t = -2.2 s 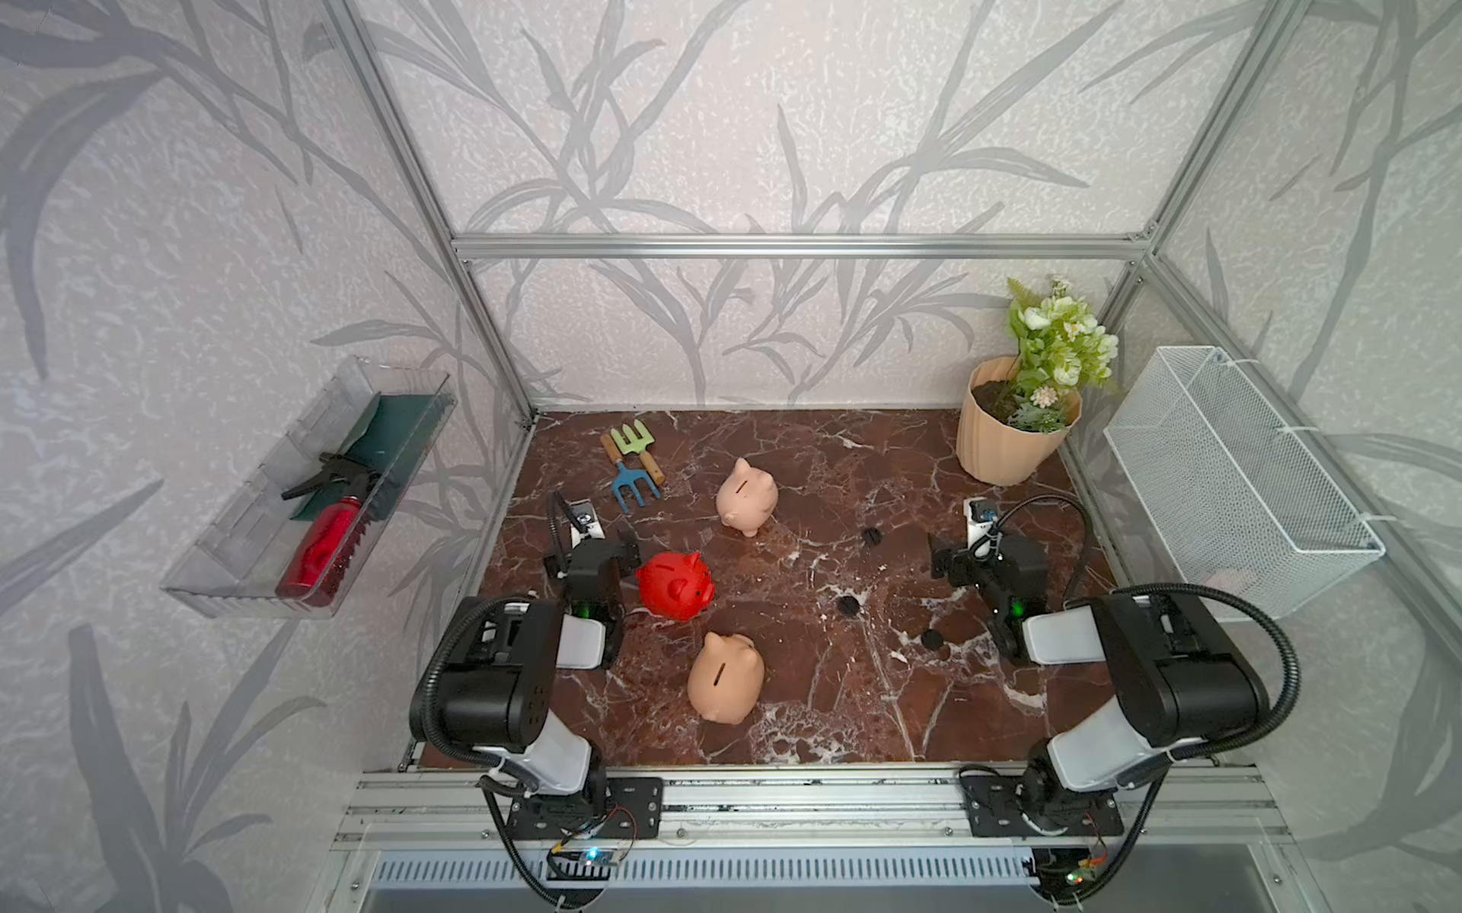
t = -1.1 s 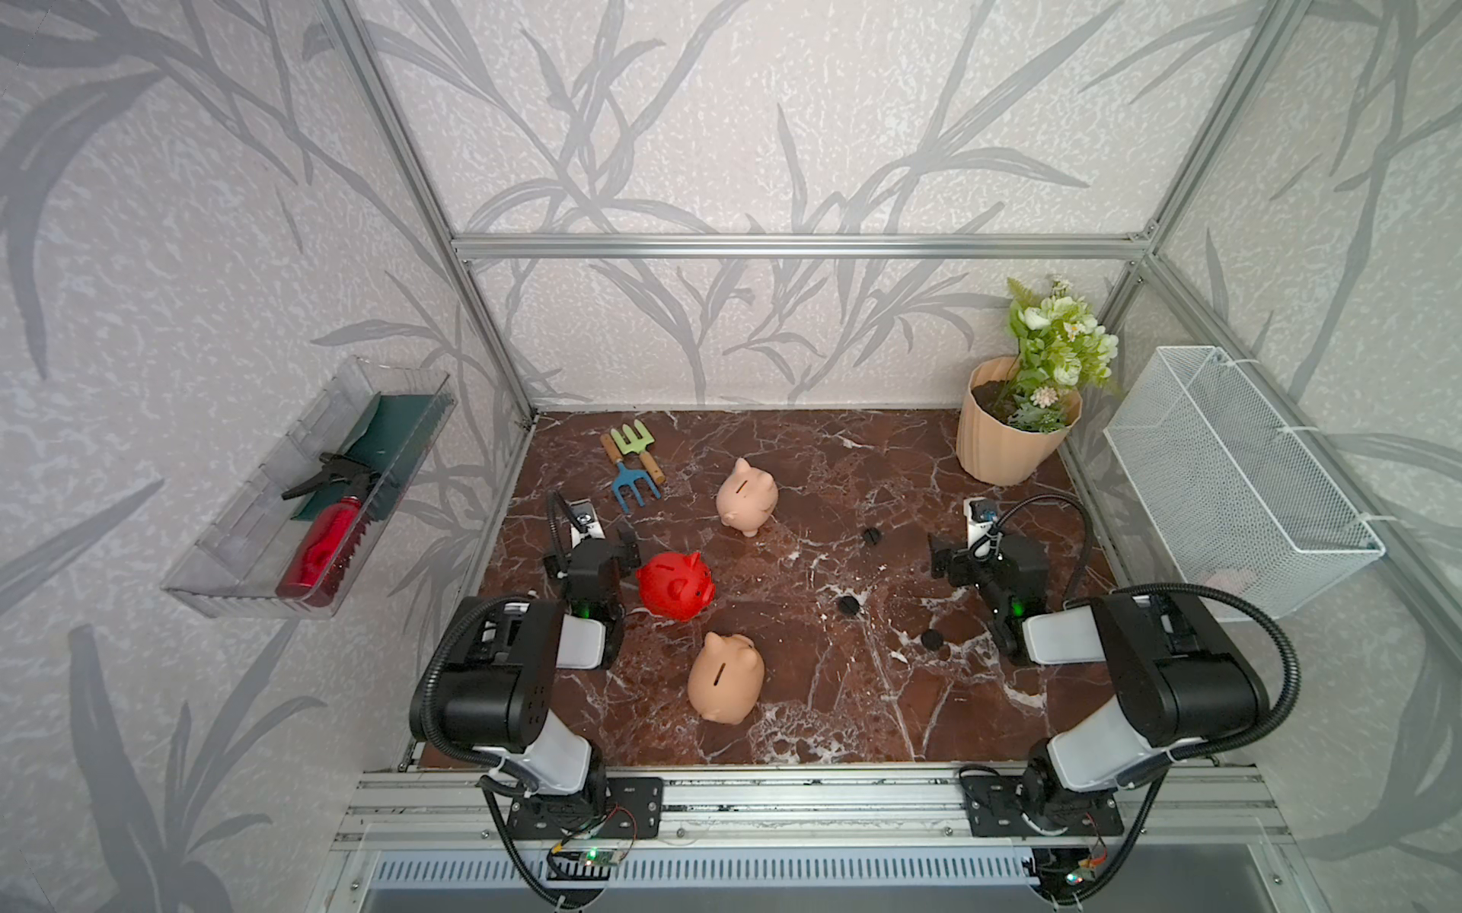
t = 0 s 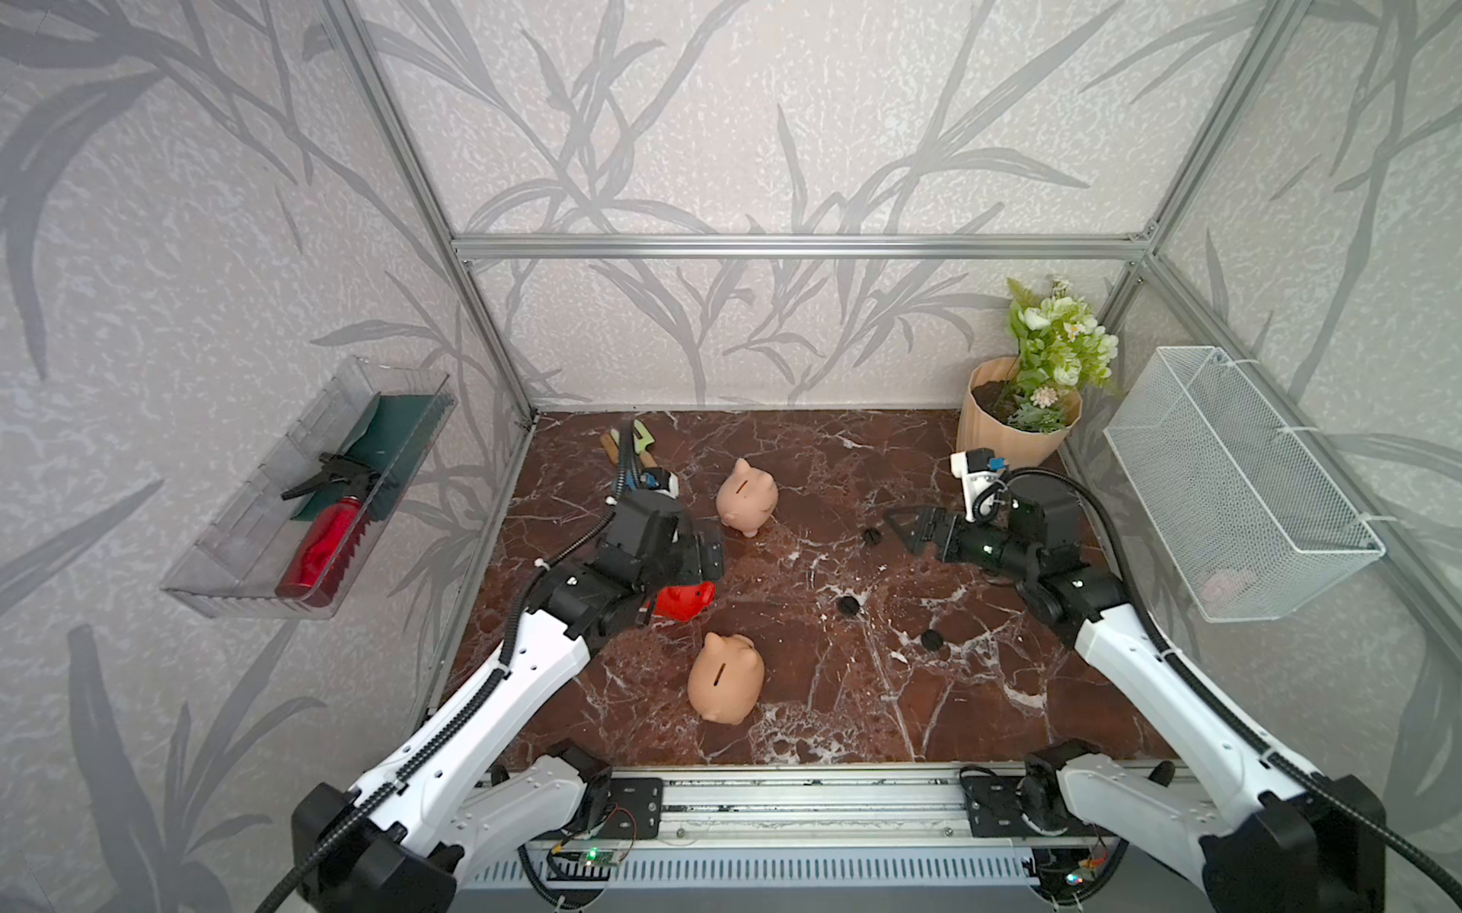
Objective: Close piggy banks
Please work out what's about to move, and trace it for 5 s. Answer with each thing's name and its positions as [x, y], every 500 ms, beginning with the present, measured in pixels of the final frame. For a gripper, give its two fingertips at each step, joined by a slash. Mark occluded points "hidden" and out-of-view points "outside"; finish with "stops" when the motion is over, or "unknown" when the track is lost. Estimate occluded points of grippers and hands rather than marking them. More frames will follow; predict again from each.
peach piggy bank: [726, 678] [726, 678] [726, 678] [728, 675] [736, 656] [745, 633] [747, 630] [746, 630] [746, 628] [762, 626] [774, 622]
left gripper: [713, 525]/[715, 575] [737, 608]/[726, 658] [756, 658]/[714, 685] [766, 676]/[696, 672] [772, 662]/[704, 646] [780, 639]/[714, 622] [781, 633]/[717, 619] [779, 632]/[717, 622] [777, 628]/[719, 624] [782, 614]/[738, 621] [789, 597]/[764, 617]
right gripper: [884, 518]/[925, 502] [861, 567]/[889, 549] [852, 587]/[875, 568] [853, 587]/[876, 569] [856, 590]/[879, 572] stops

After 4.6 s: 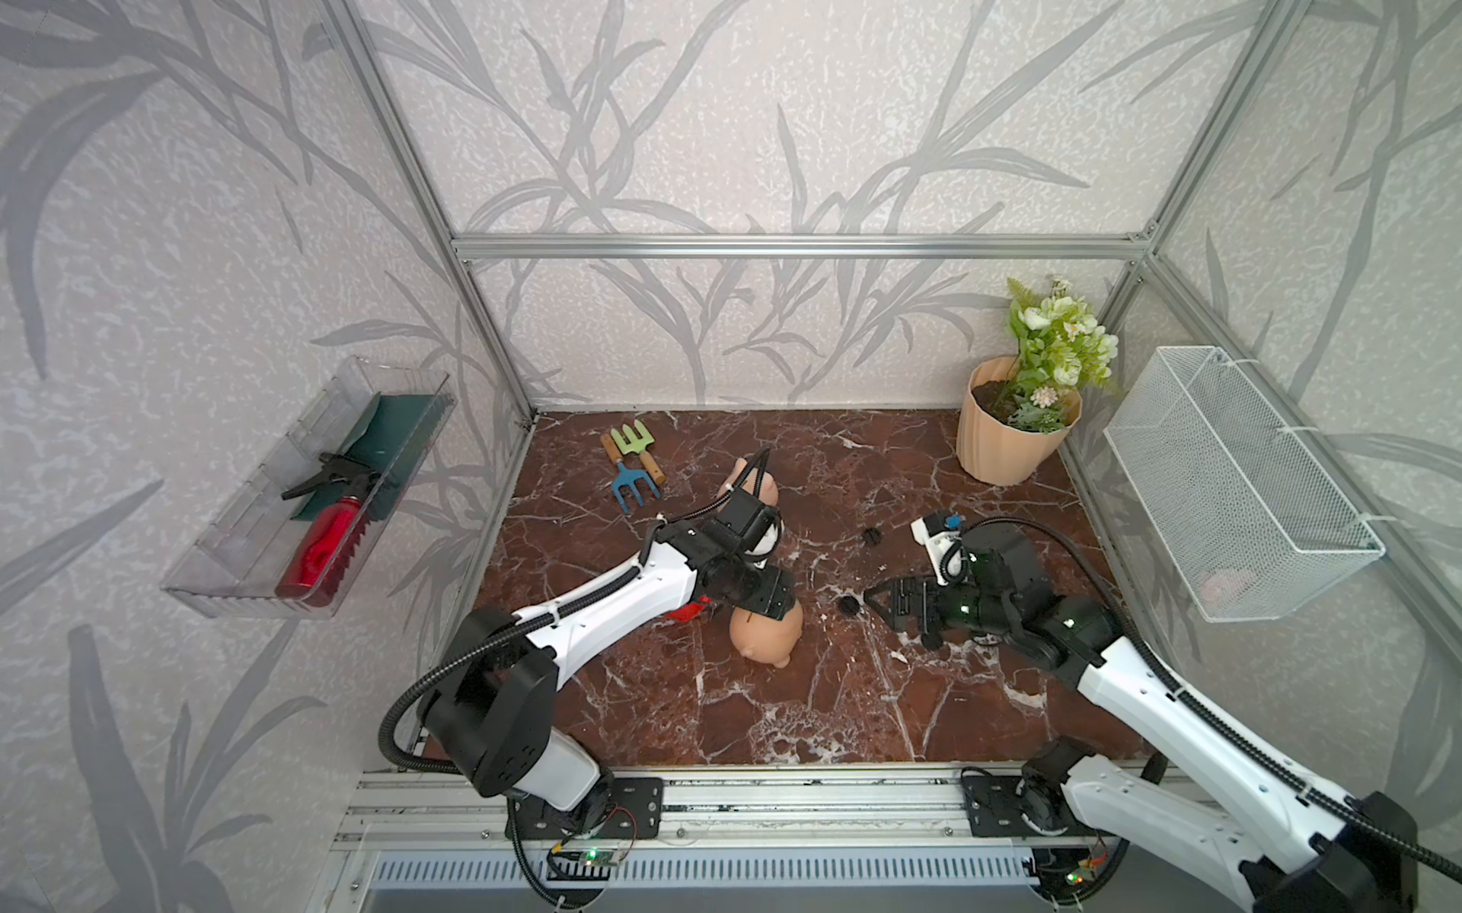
left gripper: [783, 612]/[742, 621] [790, 593]/[770, 616] [788, 585]/[774, 612] [787, 575]/[771, 602] [782, 567]/[766, 594] [756, 569]/[743, 598] [734, 582]/[722, 609] stops
right gripper: [863, 598]/[884, 580] [863, 598]/[884, 580] [863, 600]/[884, 580] [862, 602]/[882, 581] [859, 603]/[880, 582] [844, 607]/[857, 585] [840, 611]/[849, 591] stops

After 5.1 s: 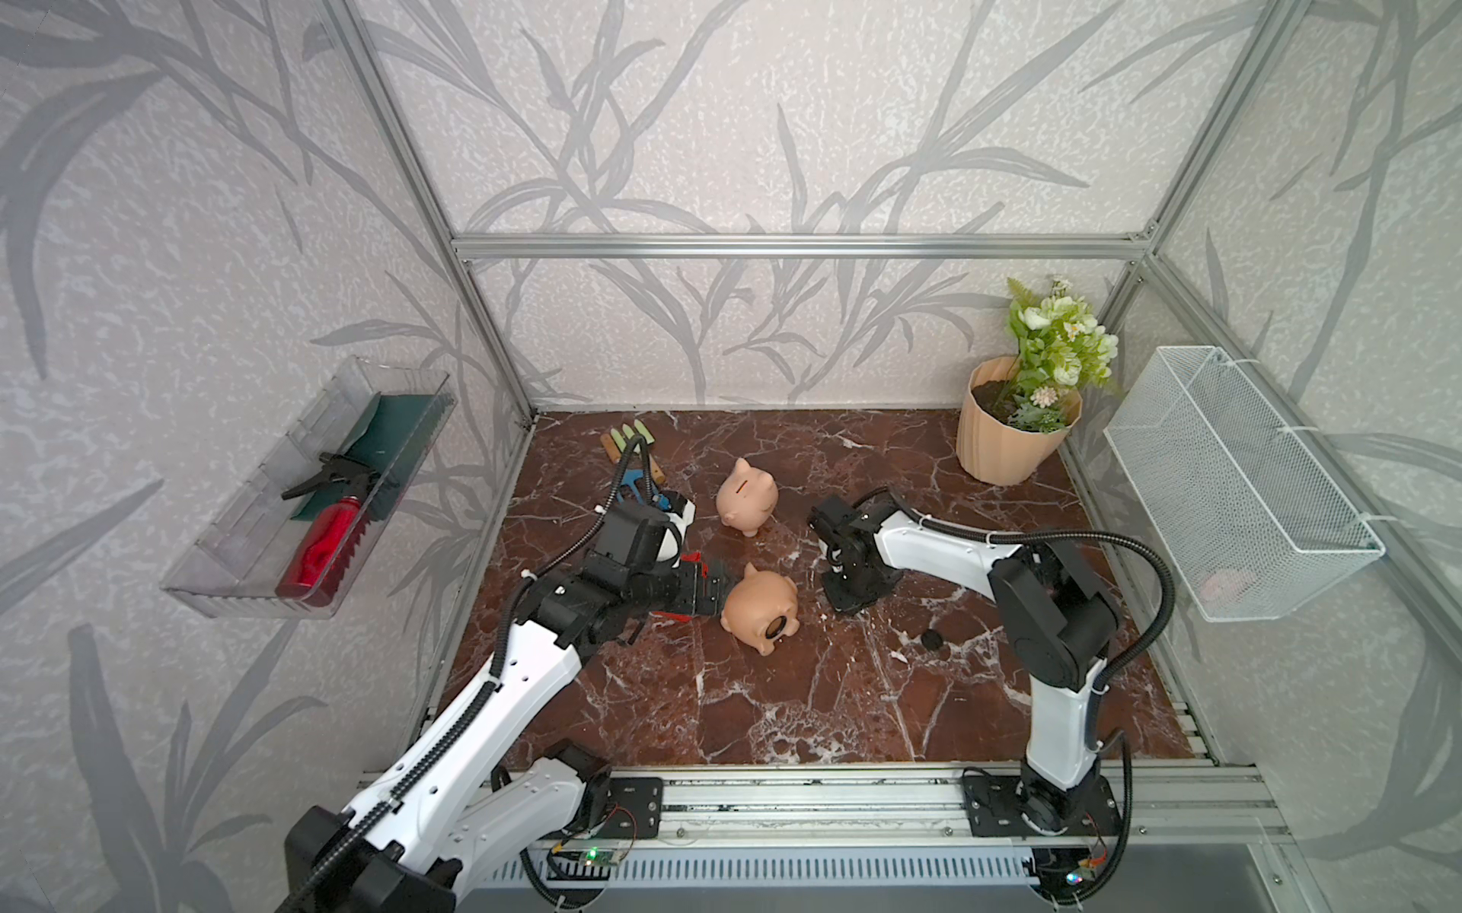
black round plug: hidden hidden hidden [866, 595] [865, 610] [859, 612] [859, 614] [856, 616] [851, 618] [840, 620] [830, 623]
left gripper: [729, 589]/[717, 614] [736, 591]/[724, 616] [761, 598]/[749, 623] [772, 596]/[757, 623] [779, 600]/[759, 622] [781, 609]/[754, 616] [777, 605]/[752, 614] [779, 607]/[752, 612] [788, 609]/[760, 610] [796, 608]/[771, 608] [801, 607]/[778, 607]

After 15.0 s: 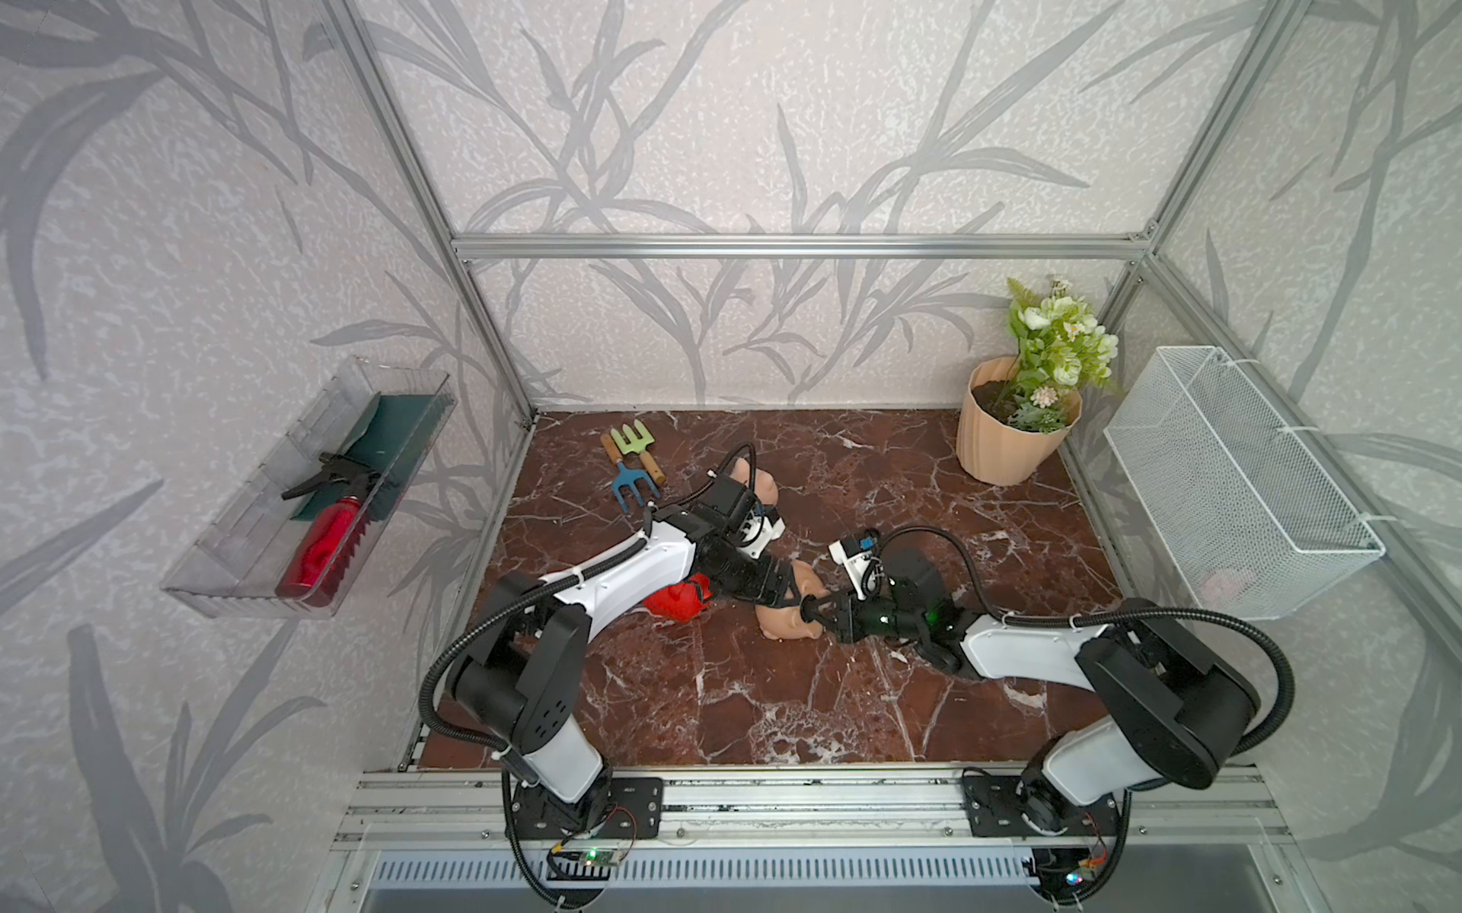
peach piggy bank: [788, 600] [788, 600] [788, 600] [791, 601] [796, 603] [803, 605] [811, 607] [813, 609] [814, 574] [815, 529] [809, 486]
left gripper: [795, 600]/[777, 603] [795, 600]/[777, 603] [795, 600]/[777, 603] [799, 600]/[780, 603] [805, 601]/[785, 605] [810, 604]/[793, 603] [820, 610]/[804, 601] [828, 621]/[803, 598] [834, 584]/[797, 564] [840, 536]/[792, 521] [836, 491]/[781, 482]
right gripper: [811, 616]/[813, 603] [811, 616]/[813, 603] [811, 616]/[813, 603] [814, 617]/[816, 603] [816, 621]/[819, 608] [821, 625]/[826, 611] [835, 620]/[842, 606] [868, 609]/[874, 596] [883, 607]/[889, 593] [892, 607]/[899, 593] [900, 607]/[907, 593]

